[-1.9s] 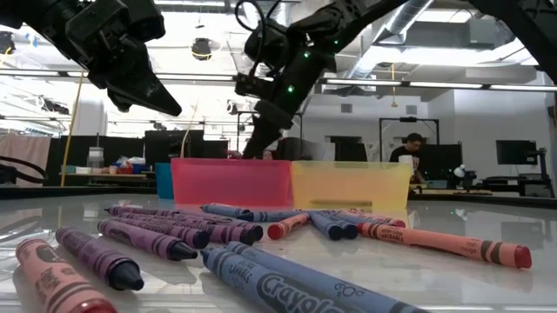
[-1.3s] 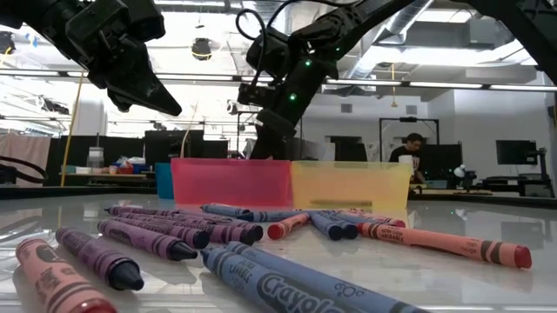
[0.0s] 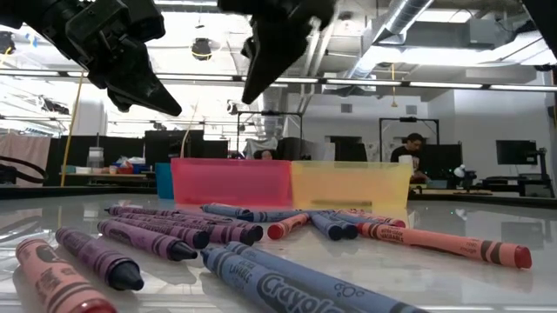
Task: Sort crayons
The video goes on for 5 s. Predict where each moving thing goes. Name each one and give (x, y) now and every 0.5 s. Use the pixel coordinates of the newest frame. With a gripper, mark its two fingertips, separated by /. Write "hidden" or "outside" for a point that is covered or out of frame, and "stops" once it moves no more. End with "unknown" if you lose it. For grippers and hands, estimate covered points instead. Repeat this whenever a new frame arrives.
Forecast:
blue crayon: (275, 216) (275, 216) (275, 216) (276, 216) (280, 215) (279, 204) (270, 172) (262, 140) (255, 127) (250, 129) (247, 139)
robot's right gripper: (243, 105)/(242, 107) (270, 134)/(263, 136) (272, 185)/(265, 183) (270, 204)/(264, 202) (282, 224)/(277, 221) (284, 224)/(282, 224) (282, 221)/(282, 221) (268, 158)/(268, 158) (255, 125)/(255, 125) (249, 126)/(249, 126) (246, 137)/(246, 137)

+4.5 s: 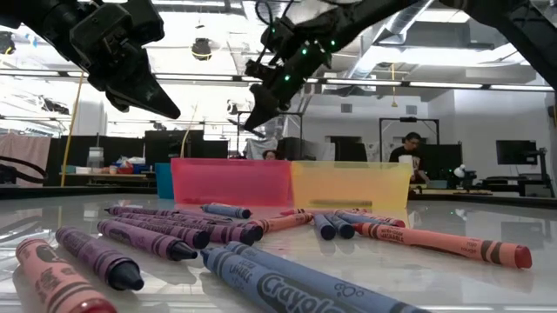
blue crayon: (250, 130) (246, 140) (243, 150) (241, 156) hidden hidden hidden hidden hidden hidden hidden
robot's left gripper: (179, 115)/(179, 115) (179, 115)/(179, 115) (179, 115)/(179, 115) (177, 117)/(177, 117) (178, 116)/(178, 116) (178, 116)/(178, 116) (178, 117)/(178, 117) (183, 111)/(183, 111) (176, 120)/(176, 120) (157, 139)/(157, 139) (155, 134)/(155, 134)
robot's right gripper: (248, 127)/(248, 127) (246, 139)/(246, 139) (248, 141)/(248, 141) (244, 157)/(244, 157) (253, 168)/(253, 168) (253, 171)/(256, 171) (253, 125)/(255, 126) (278, 74)/(278, 78) outside/(263, 4) (137, 25)/(139, 34) (155, 140)/(160, 142)

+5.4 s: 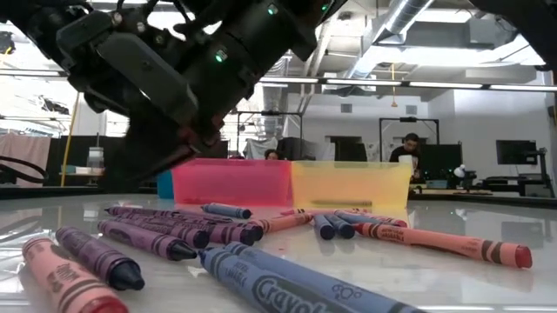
purple crayon: (151, 213) (155, 212) (160, 212) (176, 196) (208, 157) (271, 123) (330, 133) (335, 145) hidden hidden hidden
robot's left gripper: (158, 120)/(159, 118) (158, 122)/(158, 119) (158, 122)/(158, 119) (157, 123)/(157, 119) (154, 126)/(154, 122) (154, 126)/(154, 124) (166, 115)/(166, 113) (174, 111)/(174, 110) (178, 113)/(179, 113) (178, 104)/(178, 104) (171, 86)/(170, 84)
robot's right gripper: (111, 191)/(119, 191) (129, 210)/(137, 210) (164, 224)/(168, 223) (161, 213)/(162, 213) (188, 163)/(188, 163) (253, 125)/(253, 125) (326, 139)/(326, 139) (327, 154)/(327, 154) (342, 199)/(342, 199) (341, 198)/(342, 197) (305, 107)/(306, 111)

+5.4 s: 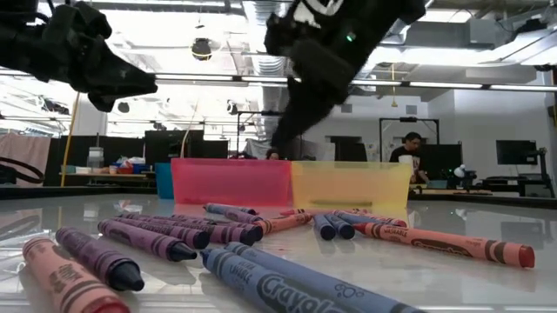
pinkish red crayon: (324, 212) (324, 212) (324, 212) (324, 212) (324, 212) (323, 207) (321, 179) (309, 128) (323, 127) hidden hidden
robot's left gripper: (158, 90)/(157, 85) (150, 106)/(148, 100) (147, 106)/(143, 100) (144, 119)/(141, 114) (143, 130)/(140, 126) stops
robot's right gripper: (265, 131)/(268, 132) (306, 173)/(304, 173) (309, 188)/(308, 187) (309, 188)/(307, 186) (311, 214)/(308, 211) (330, 239)/(327, 235) (327, 224)/(327, 224) (305, 142)/(305, 142) (316, 123)/(316, 123) (344, 156)/(344, 156) (366, 198)/(366, 198)

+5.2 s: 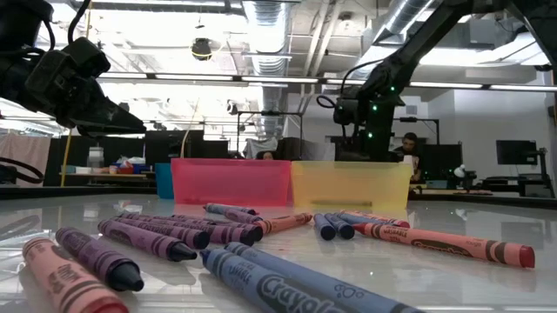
blue crayon: (324, 226) (324, 226) (324, 226) (324, 226) (324, 226) (324, 226) (324, 226) (324, 226) (324, 226) (319, 226) (293, 225)
blue crayon: (339, 225) (339, 225) (339, 225) (339, 225) (339, 225) (339, 225) (339, 225) (336, 226) (336, 226) (331, 226) (308, 224)
robot's right gripper: (369, 202)/(369, 201) (366, 200)/(370, 200) (341, 129)/(344, 130) (333, 104)/(337, 108) (375, 168)/(382, 171) (420, 214)/(426, 219) (411, 203)/(415, 208) (430, 255)/(433, 256) (393, 186)/(394, 190) (387, 217)/(390, 219) (406, 251)/(408, 250)

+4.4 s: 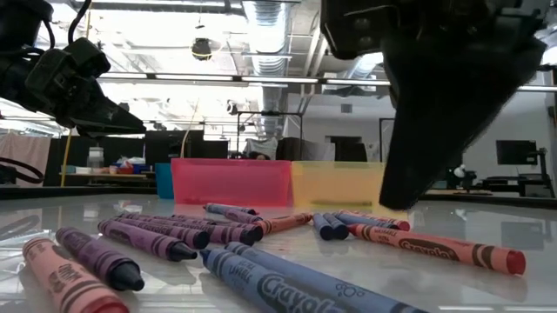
red-orange crayon: (438, 246) (438, 240) (449, 238) (458, 239) (416, 150) (275, 117) (250, 126) (245, 135) (243, 146) (244, 156) hidden
blue crayon: (324, 226) (298, 225) stops
blue crayon: (336, 226) (313, 225) stops
robot's right gripper: (390, 208)/(393, 210) (399, 247)/(402, 246) (438, 262)/(436, 258) (455, 260)/(455, 260) (431, 184)/(430, 184) (303, 131)/(303, 131) (248, 129)/(248, 129) (248, 136)/(249, 136) (241, 144)/(241, 144) (244, 163)/(244, 163) (250, 176)/(251, 176)

